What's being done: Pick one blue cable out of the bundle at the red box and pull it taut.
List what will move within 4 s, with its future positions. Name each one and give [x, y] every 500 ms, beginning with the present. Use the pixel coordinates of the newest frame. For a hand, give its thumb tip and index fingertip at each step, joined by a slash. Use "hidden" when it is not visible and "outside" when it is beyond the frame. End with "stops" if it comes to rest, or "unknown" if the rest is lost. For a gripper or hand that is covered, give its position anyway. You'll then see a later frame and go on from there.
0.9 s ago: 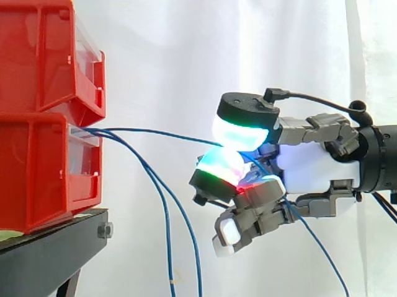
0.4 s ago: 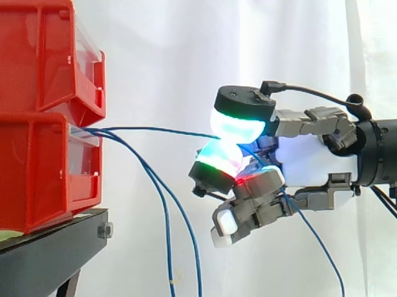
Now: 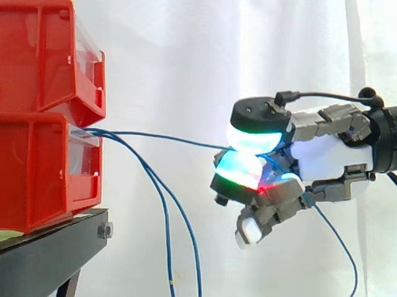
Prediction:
blue cable: [258, 155] [254, 167] [252, 176] [242, 195] [241, 196] [236, 205] stops
robot hand with glowing fingertips: [252, 144]/[242, 163] [257, 158]/[246, 177] [261, 167]/[249, 186] [267, 192]/[257, 210] [267, 194]/[257, 212] [269, 207]/[258, 225] stops

